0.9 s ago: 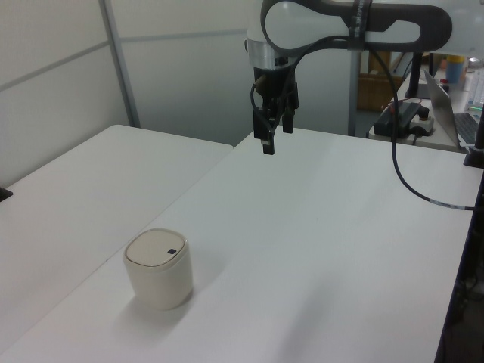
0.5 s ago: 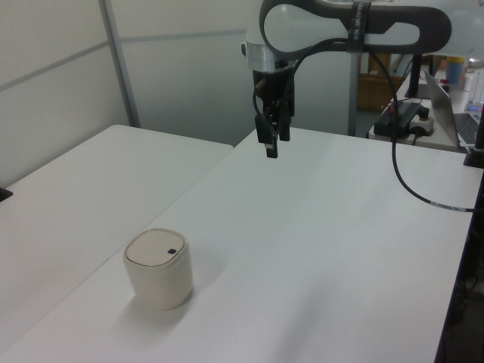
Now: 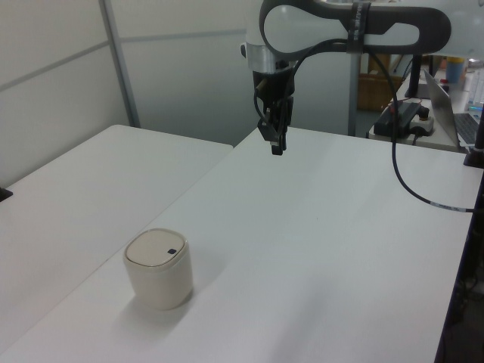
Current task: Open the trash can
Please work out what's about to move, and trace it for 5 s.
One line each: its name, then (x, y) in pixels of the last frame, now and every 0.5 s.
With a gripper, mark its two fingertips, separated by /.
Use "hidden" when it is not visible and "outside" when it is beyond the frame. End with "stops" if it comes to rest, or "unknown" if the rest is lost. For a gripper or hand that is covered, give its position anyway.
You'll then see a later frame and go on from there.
cream trash can lid: (155, 248) (155, 248) (155, 248) (155, 248) (155, 248) (155, 248) (151, 242) (135, 225) stops
gripper: (281, 150)/(278, 155) (279, 154)/(279, 154) (245, 180)/(245, 180) (197, 209)/(197, 209) (170, 229)/(170, 229) (161, 250)/(161, 250) (157, 242)/(157, 242) (181, 191)/(181, 191) (256, 156)/(256, 156) (276, 151)/(273, 155) (280, 146)/(272, 161)

